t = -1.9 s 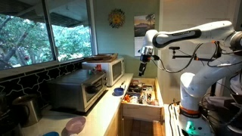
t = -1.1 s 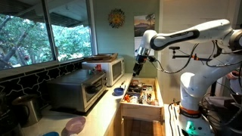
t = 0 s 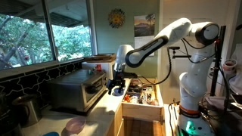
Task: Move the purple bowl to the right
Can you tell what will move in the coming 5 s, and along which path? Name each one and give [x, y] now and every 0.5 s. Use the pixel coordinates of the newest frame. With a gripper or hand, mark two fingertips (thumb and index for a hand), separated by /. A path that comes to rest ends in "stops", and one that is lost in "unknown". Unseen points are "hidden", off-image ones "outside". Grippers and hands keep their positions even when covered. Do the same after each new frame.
purple bowl: [76, 125] [76, 125] [76, 125] [76, 125] [76, 125] [76, 125] [75, 125] [74, 125] [81, 120] [104, 106] [111, 98]
human hand: [227, 65]/[223, 68] [229, 64]/[226, 67] [229, 66]/[226, 68] [229, 68]/[226, 70] [229, 70]/[226, 72] [231, 71]/[228, 73] [232, 69]/[229, 71] [231, 65]/[228, 67] [224, 53]/[222, 55] [217, 54]/[213, 56] [224, 58]/[221, 60]
gripper: [119, 93]/[110, 94] [111, 112]/[100, 116] [105, 114]/[93, 118] [96, 114]/[84, 115] [91, 118]/[85, 118] [90, 119]/[82, 120] [85, 122]/[82, 122] [83, 123]/[83, 123] [90, 118]/[89, 119] [112, 104]/[112, 104] [119, 98]/[118, 98]

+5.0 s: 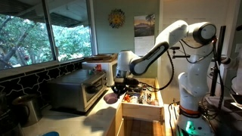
purple bowl: [111, 98] [115, 85] [118, 82] [120, 73] [130, 68] [134, 68] [135, 70] [134, 71] [133, 72] [132, 74] [129, 76]
human hand: [224, 58]/[221, 60] outside [236, 69]/[233, 71] outside [224, 64]/[221, 67] [208, 75]/[205, 78] [204, 74]/[201, 77] [207, 64]/[204, 66] [206, 66]/[203, 69] [204, 69]/[201, 71] [204, 71]/[200, 74]
gripper: [119, 98]/[118, 98] [122, 86]/[122, 86] [123, 85]/[123, 85] [125, 76]/[125, 75] [134, 70]/[133, 70] [137, 71]/[137, 71] [136, 73]/[136, 72] [136, 72]/[136, 72] [138, 74]/[138, 74] [136, 75]/[136, 75] [132, 77]/[132, 76]

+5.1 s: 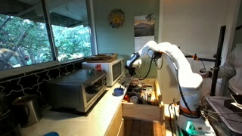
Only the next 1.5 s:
human hand: [204, 72]/[200, 74] [208, 65]/[205, 68] [219, 54]/[216, 57] [226, 46]/[223, 49]
gripper: [132, 77]/[131, 77] [130, 79]/[129, 79] [133, 76]/[129, 74] [139, 73]/[133, 71]

